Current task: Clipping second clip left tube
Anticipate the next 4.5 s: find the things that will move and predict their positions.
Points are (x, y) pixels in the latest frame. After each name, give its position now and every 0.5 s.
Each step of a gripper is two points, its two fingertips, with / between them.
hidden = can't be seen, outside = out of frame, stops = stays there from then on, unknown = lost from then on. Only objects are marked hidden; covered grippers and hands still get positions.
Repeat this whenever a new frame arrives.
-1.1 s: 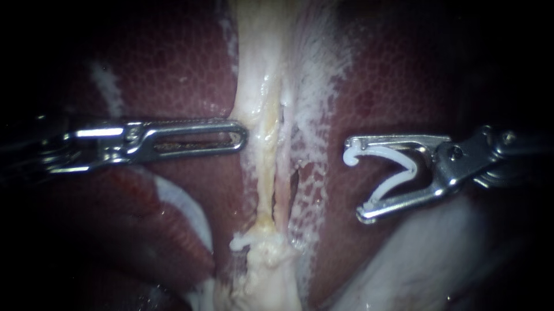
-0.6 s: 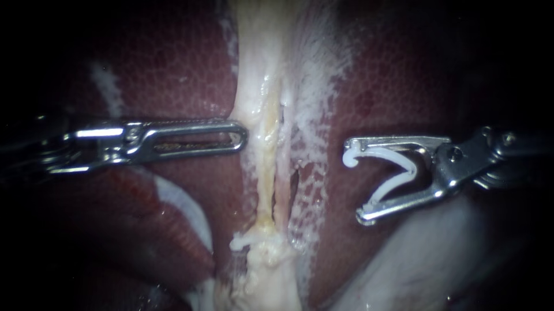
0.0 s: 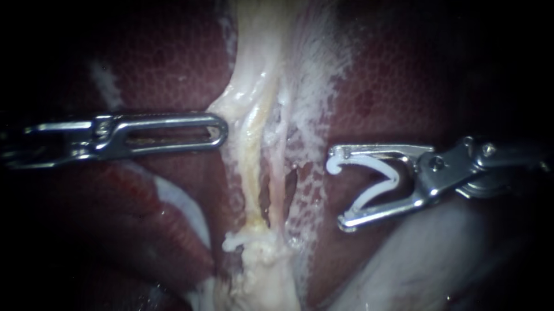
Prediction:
white surgical clip: (365, 179) (332, 193) (298, 212) (283, 214) (264, 224) (245, 228) (235, 237) (233, 237) stops
yellowish tissue tube: (253, 162) (241, 166) (239, 168) (240, 169) (236, 168) stops
closed white surgical clip: (245, 237) (239, 244) (238, 246) (238, 248) (229, 248) (231, 250) (233, 255) stops
left gripper: (228, 130)/(224, 129) (213, 140)/(209, 137) (211, 145)/(208, 143) (212, 151)/(209, 148) stops
right gripper: (329, 151)/(340, 225) (299, 167)/(307, 233) (267, 187)/(274, 248) (254, 190)/(259, 251) (234, 203)/(240, 262) (216, 205)/(223, 264) (207, 219)/(216, 271) (204, 222)/(214, 270) (202, 228)/(209, 261) (198, 236)/(201, 253)

